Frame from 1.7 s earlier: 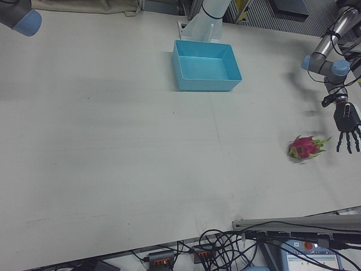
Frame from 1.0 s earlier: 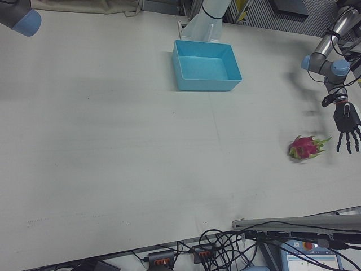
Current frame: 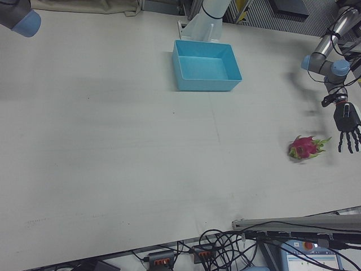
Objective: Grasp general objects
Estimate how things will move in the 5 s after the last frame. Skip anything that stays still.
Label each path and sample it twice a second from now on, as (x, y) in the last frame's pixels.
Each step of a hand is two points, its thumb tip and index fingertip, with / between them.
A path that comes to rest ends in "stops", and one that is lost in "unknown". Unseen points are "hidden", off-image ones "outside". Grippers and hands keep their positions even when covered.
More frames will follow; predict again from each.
five-fingered robot hand: (347, 105)/(360, 146) (348, 105)/(360, 146) (348, 105)/(360, 146) (348, 105)/(360, 146) (348, 105)/(360, 146) (348, 105)/(360, 146) (348, 105)/(360, 146) (347, 105)/(360, 146) (340, 104)/(356, 146) (334, 104)/(351, 147) (323, 108)/(345, 150)

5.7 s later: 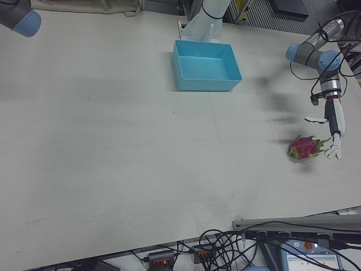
five-fingered robot hand: (305, 119)/(334, 156) (306, 121)/(344, 156) (301, 123)/(343, 156) (292, 127)/(331, 158) (288, 130)/(329, 161) (287, 133)/(327, 162) (288, 135)/(325, 163) (289, 137)/(323, 163) (291, 140)/(320, 162) (293, 142)/(317, 158) (294, 142)/(316, 155)

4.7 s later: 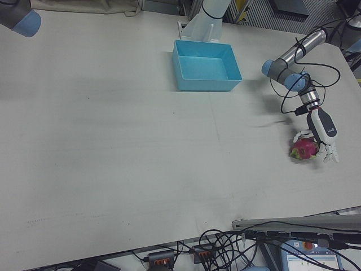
pink dragon fruit: (306, 148) (307, 147) (316, 134) (319, 120) (302, 106) (285, 92) (268, 73) (251, 54) (237, 38) (234, 35) (232, 32)
five-fingered robot hand: (294, 142)/(316, 156) (294, 142)/(316, 155) (303, 125)/(327, 141) (308, 108)/(331, 128) (298, 88)/(309, 119) (287, 68)/(287, 108) (273, 52)/(267, 87) (260, 36)/(246, 67) (249, 22)/(229, 49) (248, 19)/(223, 44) (248, 16)/(218, 39)

